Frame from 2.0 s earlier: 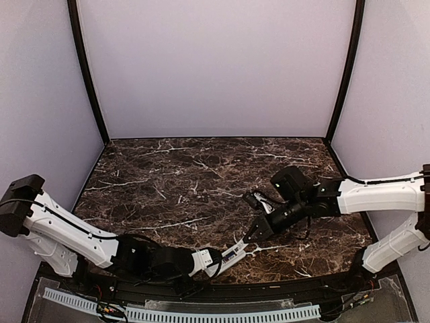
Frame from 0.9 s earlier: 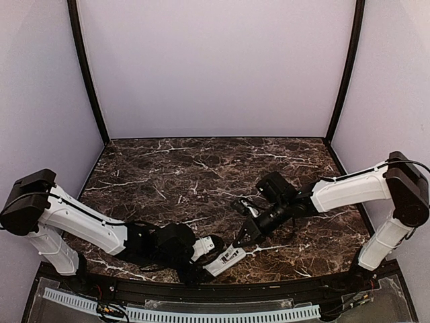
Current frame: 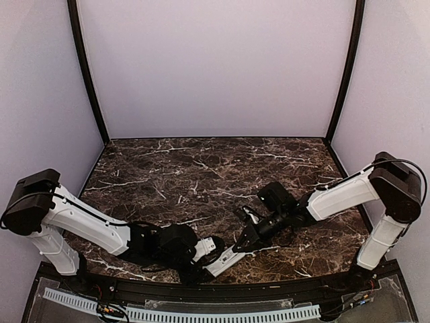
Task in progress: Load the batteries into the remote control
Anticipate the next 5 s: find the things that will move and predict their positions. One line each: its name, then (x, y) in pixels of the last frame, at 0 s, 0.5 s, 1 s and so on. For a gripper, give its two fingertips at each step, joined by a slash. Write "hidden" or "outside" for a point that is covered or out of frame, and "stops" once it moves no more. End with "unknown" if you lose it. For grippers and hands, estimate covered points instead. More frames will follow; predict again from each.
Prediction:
robot's left gripper: (207, 263)/(214, 279) (209, 263)/(216, 279) (211, 263)/(218, 276) (215, 261)/(220, 272) (208, 263)/(215, 277) (200, 271)/(207, 288) (199, 271)/(207, 288) (191, 260)/(201, 276) (187, 260)/(197, 281) (196, 258)/(205, 285) (202, 261)/(209, 282)

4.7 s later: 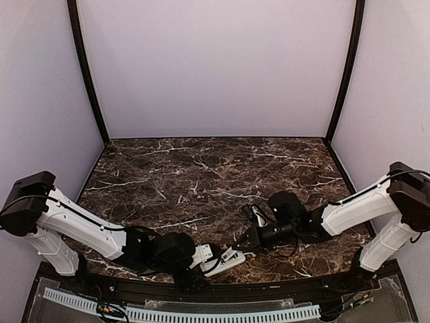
robot's left gripper: (200, 259)/(208, 284) (202, 262)/(209, 281) (205, 264)/(212, 279) (206, 265)/(212, 278) (208, 265)/(215, 277) (208, 265)/(215, 277) (208, 265)/(215, 277) (208, 265)/(215, 277) (209, 264)/(216, 277) (222, 255)/(229, 269) (228, 251)/(233, 259)

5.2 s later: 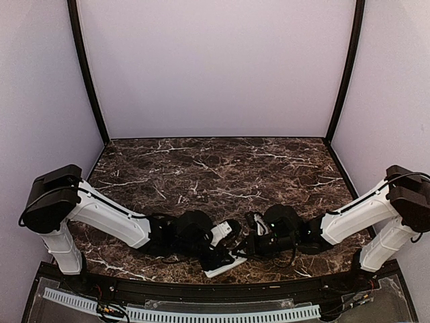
white remote control: (225, 264) (225, 264) (225, 265) (225, 265) (226, 265) (232, 262) (238, 259) stops
white battery cover: (232, 256) (232, 257) (232, 258) (231, 259) (231, 258) (237, 250) (244, 241) (245, 243) (243, 248) (244, 250) (246, 251)
robot's left gripper: (229, 254)/(233, 262) (229, 256)/(233, 261) (230, 257)/(233, 262) (217, 256)/(223, 274) (205, 261)/(211, 278) (206, 263)/(212, 274) (219, 258)/(226, 267) (216, 254)/(227, 268) (214, 255)/(223, 273) stops
robot's right gripper: (233, 253)/(233, 253) (233, 253)/(233, 253) (233, 254)/(234, 254) (234, 256)/(235, 256) (234, 256)/(234, 256) (236, 251)/(237, 251) (249, 233)/(250, 233) (254, 245)/(254, 245) (247, 245)/(247, 245) (248, 247)/(248, 247) (250, 246)/(251, 246)

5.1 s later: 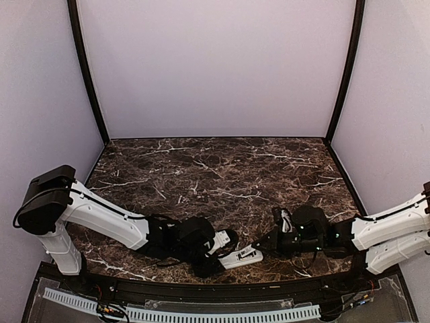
robot's left gripper: (217, 258)/(224, 271) (218, 262)/(225, 274) (220, 262)/(226, 274) (220, 262)/(226, 274) (220, 263)/(227, 274) (220, 263)/(227, 274) (220, 263)/(227, 274) (220, 263)/(227, 274) (221, 260)/(229, 275) (231, 255)/(238, 268) (236, 253)/(243, 263)

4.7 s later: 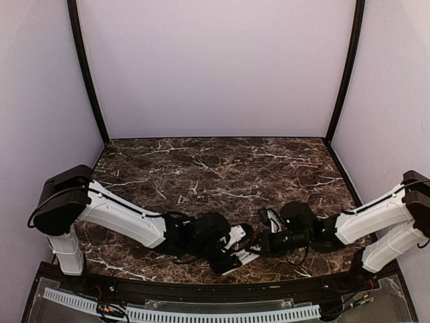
white remote control: (239, 260) (238, 261) (238, 261) (238, 262) (238, 264) (237, 265) (237, 267) (236, 269) stops
robot's left gripper: (234, 254)/(241, 266) (237, 252)/(243, 262) (241, 252)/(246, 260) (242, 253)/(245, 259) (242, 256)/(245, 261) (242, 259)/(244, 264) (241, 261)/(243, 267) (241, 262)/(243, 268) (240, 264)/(241, 271) stops
robot's right gripper: (246, 249)/(246, 249) (247, 249)/(247, 249) (247, 249)/(247, 249) (247, 249)/(247, 249) (249, 253)/(252, 254) (259, 249)/(263, 250) (258, 258)/(263, 259) (256, 264)/(261, 265) (253, 265)/(257, 266) stops

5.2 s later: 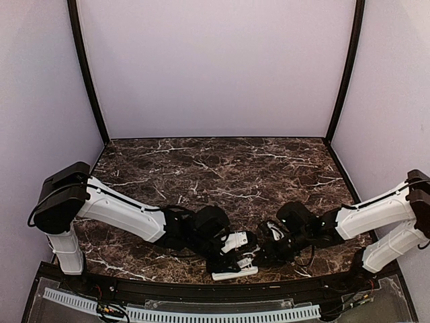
white remote control: (234, 270) (234, 270) (234, 270) (235, 270) (235, 269) (235, 269) (235, 269) (235, 269) (236, 268) (238, 265) (236, 247)
white battery cover: (245, 262) (245, 262) (245, 263) (246, 265) (245, 265) (245, 265) (245, 266) (245, 266) (246, 265) (247, 260) (244, 241)
robot's left gripper: (236, 265)/(238, 273) (237, 266)/(238, 273) (237, 266)/(238, 273) (237, 266)/(238, 273) (228, 265)/(229, 284) (211, 263)/(215, 283) (212, 263)/(217, 279) (213, 262)/(218, 281) (220, 263)/(222, 280) (222, 260)/(225, 274) (218, 244)/(226, 256)
robot's right gripper: (253, 262)/(257, 263) (255, 252)/(258, 253) (249, 256)/(250, 256) (249, 260)/(249, 260) (254, 254)/(259, 255) (251, 254)/(258, 254) (249, 259)/(255, 258) (253, 261)/(260, 260) (256, 257)/(263, 256) (259, 252)/(267, 251) (255, 226)/(262, 224)

